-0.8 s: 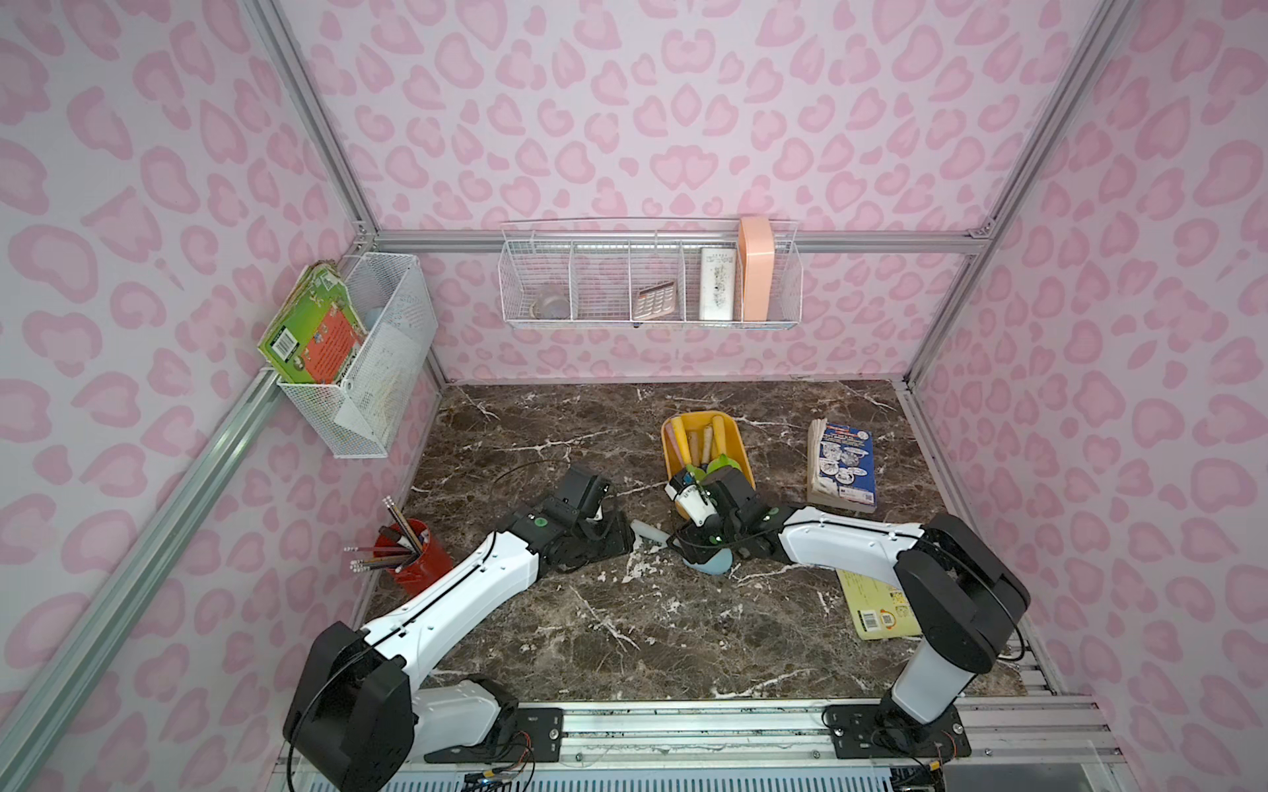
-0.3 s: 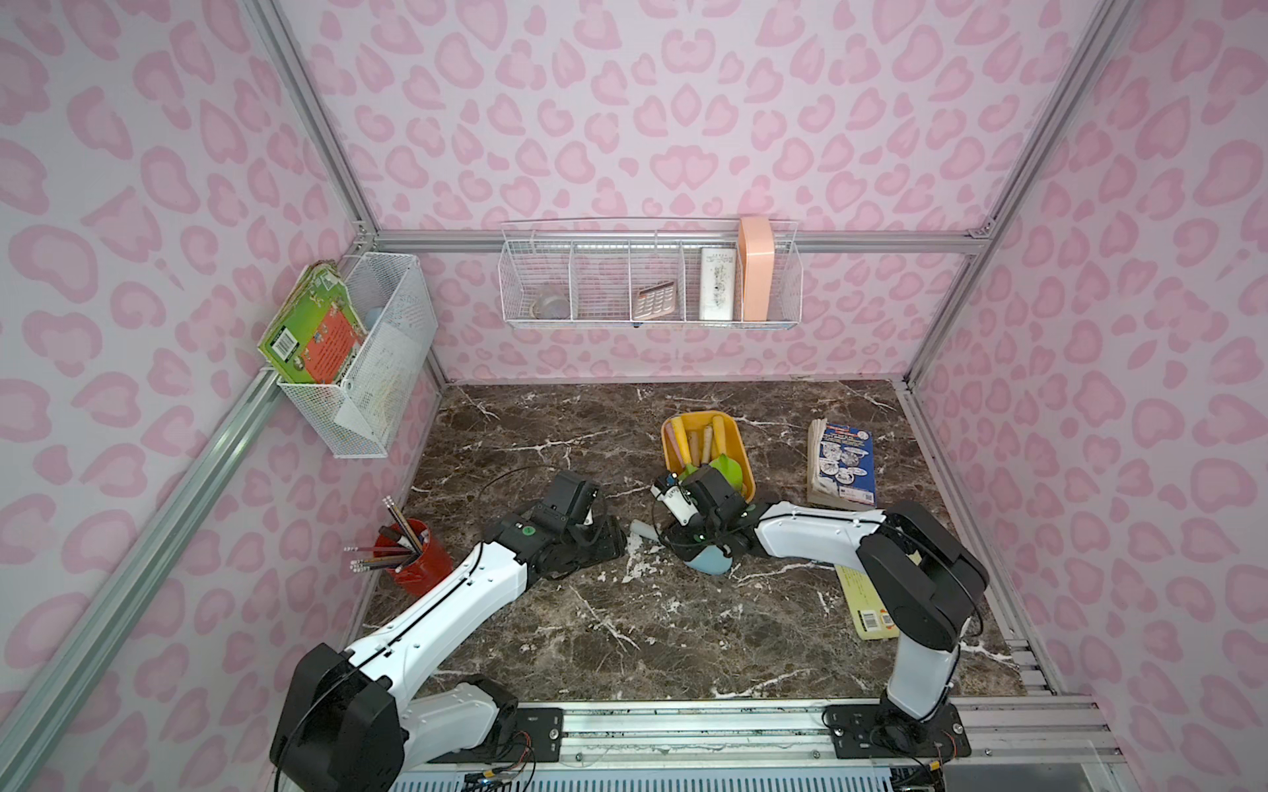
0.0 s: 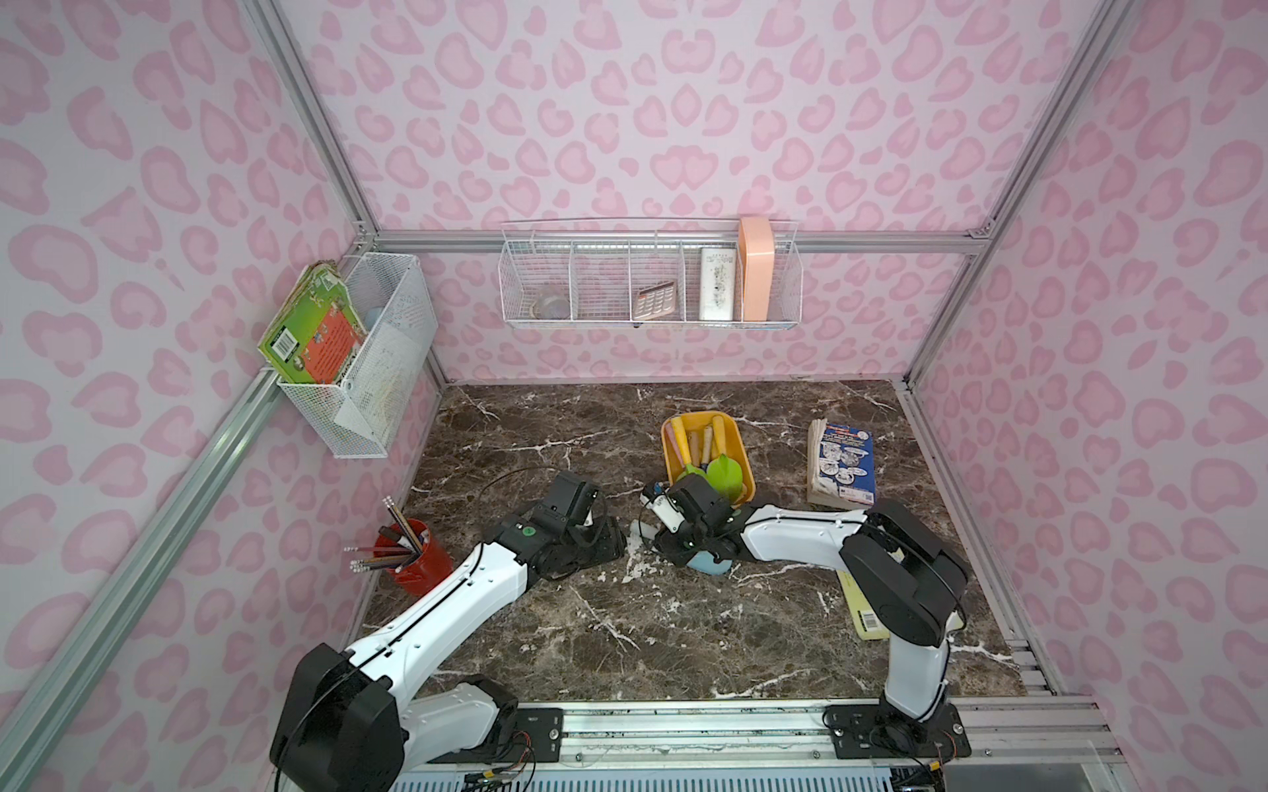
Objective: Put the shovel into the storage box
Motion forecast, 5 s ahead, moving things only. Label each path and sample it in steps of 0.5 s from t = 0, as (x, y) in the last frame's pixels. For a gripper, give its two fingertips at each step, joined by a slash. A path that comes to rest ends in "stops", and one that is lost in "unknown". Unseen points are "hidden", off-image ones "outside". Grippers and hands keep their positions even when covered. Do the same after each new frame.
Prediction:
light blue shovel: (688, 548) (681, 553) (678, 549) (698, 509) (703, 477) stops
robot's left gripper: (598, 551)/(626, 541) (597, 551)/(624, 541) (596, 549)/(624, 540) (607, 544)/(635, 535) (614, 543)/(641, 535) (611, 546)/(638, 539) (610, 549)/(637, 541) (609, 550)/(636, 542) (609, 551)/(636, 543) (598, 537)/(635, 527) (543, 496)/(597, 489)
robot's right gripper: (655, 545)/(668, 534) (655, 546)/(664, 537) (653, 537)/(658, 532) (671, 492)/(677, 488) (699, 448)/(706, 447) (684, 444)/(690, 444) (688, 449)/(694, 450) (698, 437)/(705, 438) (692, 437)/(709, 439) (708, 447)/(735, 449) (772, 440)/(817, 449)

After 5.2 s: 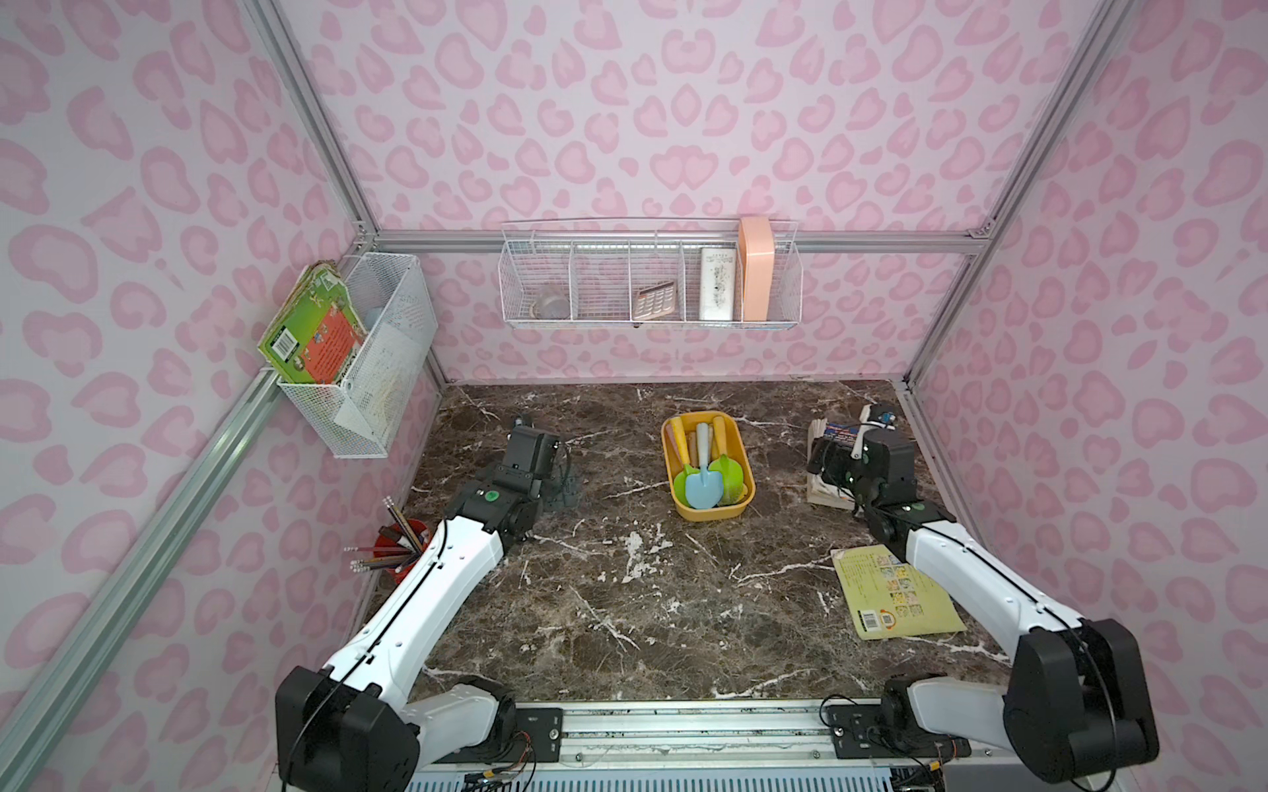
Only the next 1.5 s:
robot's left gripper: (507, 486)/(562, 480) (465, 502)/(516, 493) (478, 504)/(525, 495) (494, 485)/(543, 482)
robot's right gripper: (814, 442)/(861, 455) (886, 475)/(939, 497) (877, 492)/(930, 510) (860, 477)/(913, 489)

